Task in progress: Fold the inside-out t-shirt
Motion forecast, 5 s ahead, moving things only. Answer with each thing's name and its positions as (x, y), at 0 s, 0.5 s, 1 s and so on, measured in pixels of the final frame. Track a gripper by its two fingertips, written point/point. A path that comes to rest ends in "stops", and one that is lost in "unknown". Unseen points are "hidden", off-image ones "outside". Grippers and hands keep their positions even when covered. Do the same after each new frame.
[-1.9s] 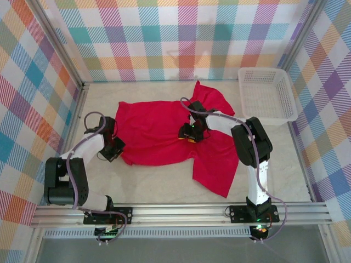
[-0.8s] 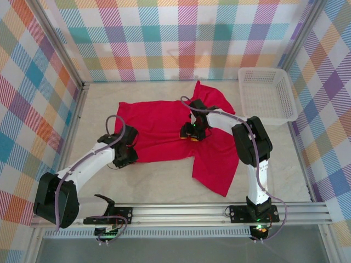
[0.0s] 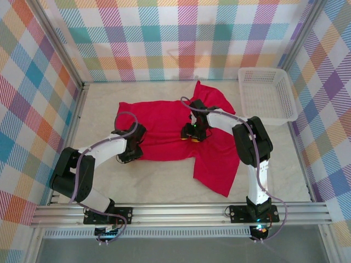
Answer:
robot's left gripper: (128, 159)/(133, 157) (119, 154)/(119, 154) (116, 161)/(117, 161) (126, 140)/(126, 140) (125, 141)/(132, 140) (128, 154)/(136, 154) (116, 146)/(116, 146) (118, 154)/(118, 154) (121, 153)/(128, 150) (134, 123)/(138, 121) (128, 104)/(131, 102)
robot's right gripper: (184, 138)/(193, 140) (189, 140)/(195, 141) (191, 140)/(197, 141) (193, 140)/(198, 141) (192, 139)/(198, 141) (193, 140)/(198, 141) (197, 139)/(200, 140) (199, 140)/(201, 140) (196, 136)/(204, 138) (198, 119)/(207, 121) (193, 110)/(200, 113)

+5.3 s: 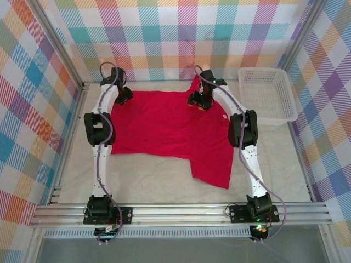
red t-shirt: (177, 127) (177, 127) (176, 133) (175, 138) (174, 137) (172, 136) (170, 135) stops
robot's left gripper: (125, 102)/(129, 99) (126, 134)/(131, 130) (112, 150)/(116, 145) (129, 109)/(133, 106) (116, 111)/(120, 108) (116, 109)/(120, 106) (132, 121)/(135, 118) (138, 131)/(141, 129) (137, 132)/(141, 131) (137, 134)/(141, 132) (123, 133)/(128, 129)
robot's right gripper: (189, 104)/(198, 108) (197, 139)/(206, 142) (203, 156)/(210, 159) (194, 104)/(201, 106) (205, 96)/(209, 99) (206, 96)/(210, 99) (187, 92)/(192, 95) (191, 92)/(191, 92) (188, 78)/(189, 79) (185, 77)/(194, 88) (188, 96)/(202, 103)

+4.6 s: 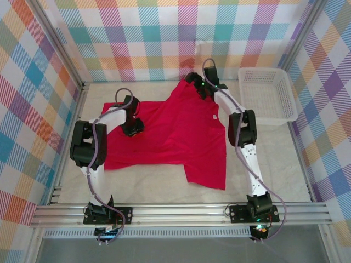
red t-shirt: (169, 134) (168, 134) (172, 128) (173, 125) (174, 124) (174, 124) (174, 124) (174, 124) (173, 123) (167, 108) (166, 95)
robot's left gripper: (136, 134)/(140, 132) (118, 138)/(123, 134) (122, 128)/(127, 124) (109, 127)/(114, 123) (100, 151)/(103, 147) (102, 148)/(104, 145) (100, 140)/(101, 139) (103, 137)/(103, 137) (103, 136)/(103, 136) (93, 104)/(93, 104) (54, 69)/(54, 69)
robot's right gripper: (186, 79)/(197, 90) (188, 105)/(203, 112) (202, 114)/(216, 123) (201, 110)/(217, 118) (196, 136)/(214, 140) (196, 137)/(214, 142) (212, 157)/(228, 161) (216, 174)/(224, 176) (216, 177)/(216, 177) (213, 102)/(213, 102) (262, 54)/(263, 54)

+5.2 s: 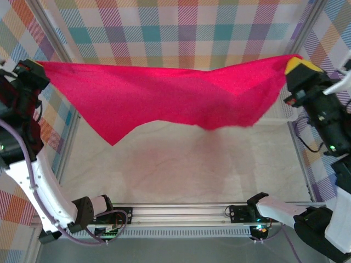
red t-shirt: (167, 93) (168, 111) (168, 129) (169, 143) (170, 141) (171, 138) (172, 134) (174, 135) (176, 138) (176, 137) (176, 133)
robot's left gripper: (32, 63)/(32, 63) (57, 58)/(57, 58) (100, 100)/(107, 95) (117, 118)/(124, 111) (125, 131)/(131, 124) (127, 132)/(133, 126) (128, 135)/(134, 129) (128, 143)/(135, 137) (122, 136)/(130, 131) (129, 117)/(135, 111) (124, 105)/(129, 99)
robot's right gripper: (291, 57)/(292, 57) (243, 39)/(244, 39) (202, 76)/(213, 76) (197, 105)/(209, 107) (197, 103)/(204, 106) (196, 87)/(197, 88) (194, 91)/(206, 100) (205, 118)/(219, 127) (208, 109)/(222, 119) (205, 108)/(219, 116) (206, 90)/(218, 99)

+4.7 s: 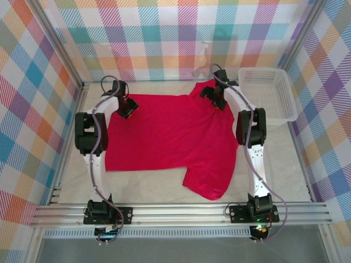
red t-shirt: (175, 136) (176, 131) (177, 127) (177, 127) (175, 128) (175, 128) (173, 128) (171, 129) (169, 129) (169, 126) (169, 124)
robot's left gripper: (130, 114)/(136, 108) (122, 102)/(127, 96) (104, 122)/(110, 116) (107, 162)/(112, 155) (109, 159)/(109, 159) (108, 152)/(108, 152) (103, 145)/(104, 145) (98, 148)/(98, 148) (100, 139)/(101, 139) (105, 128)/(106, 128) (106, 125)/(112, 122)
robot's right gripper: (203, 97)/(217, 106) (207, 90)/(219, 99) (196, 102)/(210, 109) (204, 141)/(218, 146) (216, 173)/(220, 174) (212, 185)/(218, 187) (216, 178)/(217, 178) (228, 169)/(229, 169) (218, 131)/(219, 131) (213, 114)/(213, 114) (208, 107)/(212, 108)

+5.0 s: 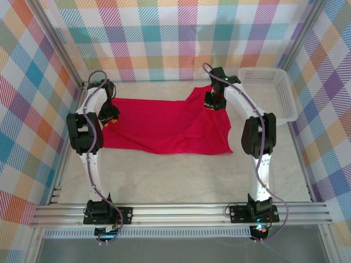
red t-shirt: (169, 124) (169, 124) (168, 127) (165, 133) stops
robot's left gripper: (107, 125)/(112, 123) (109, 142)/(115, 137) (107, 143)/(110, 138) (101, 158)/(105, 153) (108, 148)/(113, 143) (108, 148)/(113, 144) (110, 148)/(115, 144) (112, 147)/(117, 143) stops
robot's right gripper: (209, 107)/(212, 108) (206, 130)/(212, 132) (207, 145)/(211, 147) (211, 152)/(215, 154) (201, 143)/(208, 146) (200, 141)/(200, 141) (186, 122)/(187, 123) (180, 120)/(190, 123) (191, 124)/(201, 128) (186, 124)/(197, 128) (179, 120)/(190, 124)

